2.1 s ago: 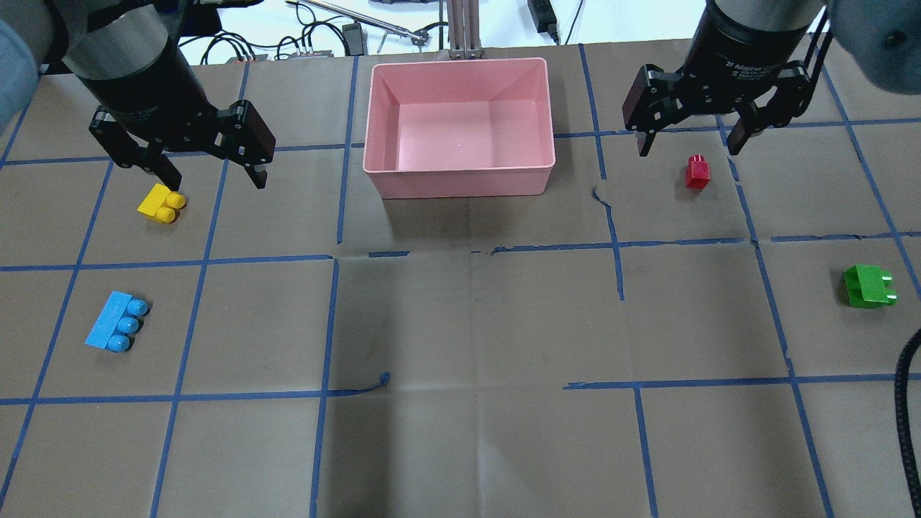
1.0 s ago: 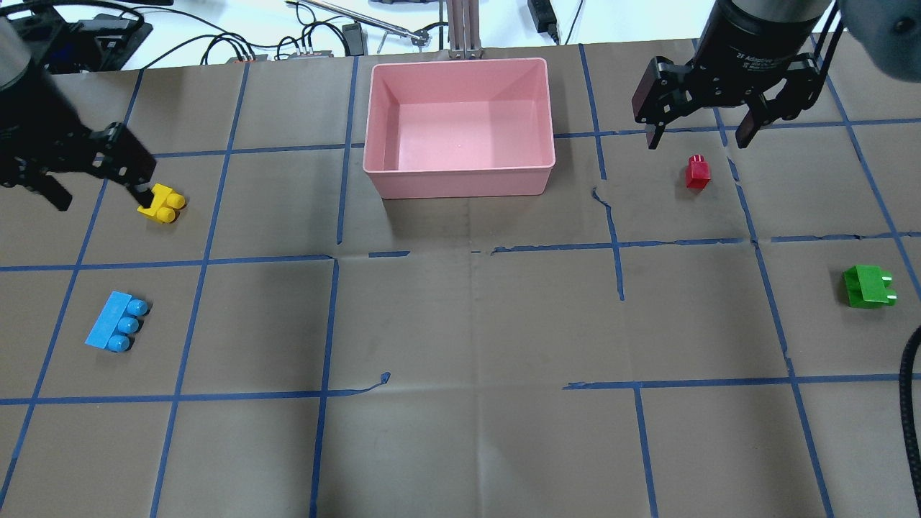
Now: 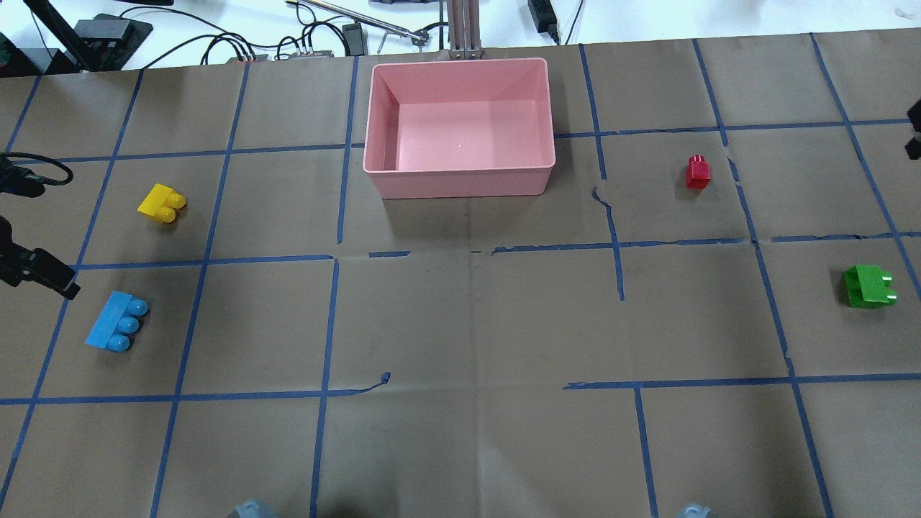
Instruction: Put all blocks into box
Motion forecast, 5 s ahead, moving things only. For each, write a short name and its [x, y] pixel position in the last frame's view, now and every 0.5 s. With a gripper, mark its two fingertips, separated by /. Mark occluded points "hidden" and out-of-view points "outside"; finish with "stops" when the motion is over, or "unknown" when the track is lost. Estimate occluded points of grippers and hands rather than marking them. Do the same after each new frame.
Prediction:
blue block: [117, 321] [117, 321] [117, 321] [116, 317] [114, 301] [148, 260] [219, 194] [290, 147] [361, 127] [407, 121] [406, 143]
green block: [869, 286] [869, 286] [869, 286] [869, 286] [869, 286] [870, 287] [872, 288] [876, 259] [882, 188] [847, 123] [734, 71]
robot's left gripper: [24, 281]/[75, 293] [64, 296]/[109, 309] [91, 307]/[132, 321] [108, 316]/[137, 326] [106, 306]/[133, 315] [113, 256]/[141, 264] [184, 185]/[219, 190] [299, 129]/[334, 131] [381, 102]/[414, 105] [380, 101]/[422, 106] [288, 105]/[338, 113]
robot's right gripper: [906, 154]/outside outside [884, 238]/outside [850, 262]/[907, 262] [841, 275]/[897, 276] [841, 286]/[896, 288] [845, 290]/[887, 293] [859, 286]/[896, 287] [877, 220]/[917, 219] [835, 119]/[879, 118] [708, 78]/[753, 76]

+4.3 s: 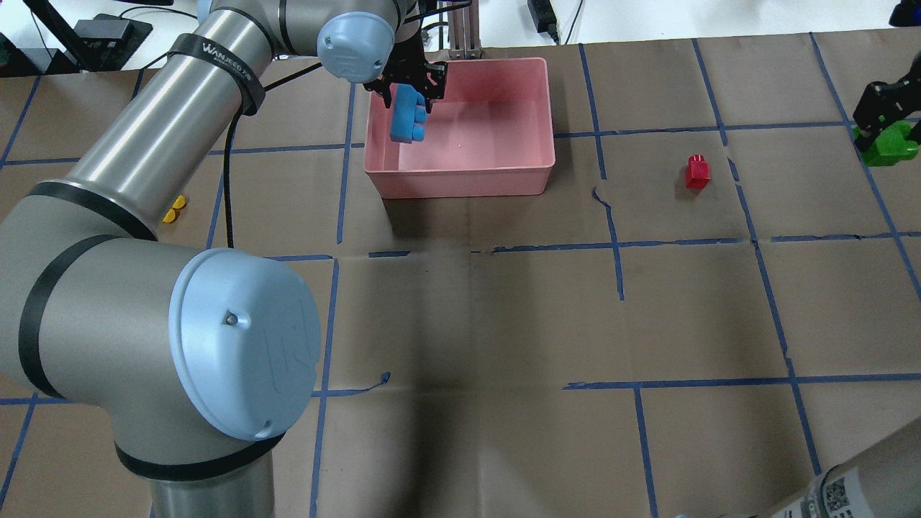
blue block: [407, 114] [406, 136] [406, 144] stops
yellow block: [161, 204] [161, 204] [161, 204] [161, 204] [161, 204] [161, 204] [161, 203] [176, 189] [221, 156] [287, 130] [365, 121]
green block: [886, 141] [773, 89] [637, 68] [528, 83] [507, 111] [513, 132] stops
robot's left gripper: [389, 103]/[424, 107] [329, 98]/[379, 105] [216, 133]/[265, 143] [147, 169]/[188, 185] [127, 198]/[167, 213] [133, 199]/[173, 213] [146, 204]/[178, 215] [162, 190]/[188, 200] [213, 155]/[242, 165] [278, 122]/[311, 131] [360, 116]/[393, 121]
robot's right gripper: [859, 151]/[902, 149] [756, 84]/[802, 82] [613, 76]/[655, 75] [502, 86]/[538, 88] [490, 121]/[522, 121] [482, 112]/[532, 113] [510, 82]/[569, 82] [623, 49]/[687, 46] [721, 58]/[782, 54] [713, 105]/[769, 103] [684, 152]/[733, 153]

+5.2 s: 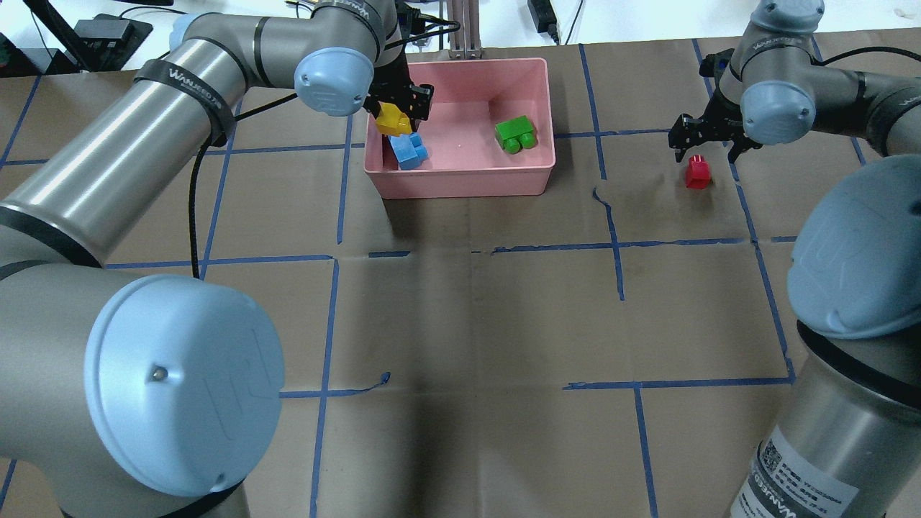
yellow block: [394, 118] [440, 154] stops
red block: [696, 173] [696, 173] [699, 173] [707, 139] [682, 87] [605, 66] [519, 88] [523, 92] [531, 150] [531, 163] [531, 167]
robot's left gripper: [380, 119]/[412, 124] [385, 120]/[432, 129] [356, 116]/[407, 125] [296, 124]/[354, 130] [260, 121]/[325, 127] [246, 121]/[314, 126] [234, 129]/[304, 135] [226, 132]/[297, 137] [219, 134]/[291, 139] [212, 135]/[285, 139] [212, 135]/[285, 139]
robot's right gripper: [679, 159]/[727, 160] [677, 169]/[718, 170] [686, 171]/[704, 172] [689, 151]/[708, 151] [679, 79]/[700, 78] [576, 55]/[597, 54] [503, 94]/[522, 93] [487, 101]/[523, 100] [483, 88]/[535, 86] [508, 77]/[563, 73] [605, 73]/[670, 65]

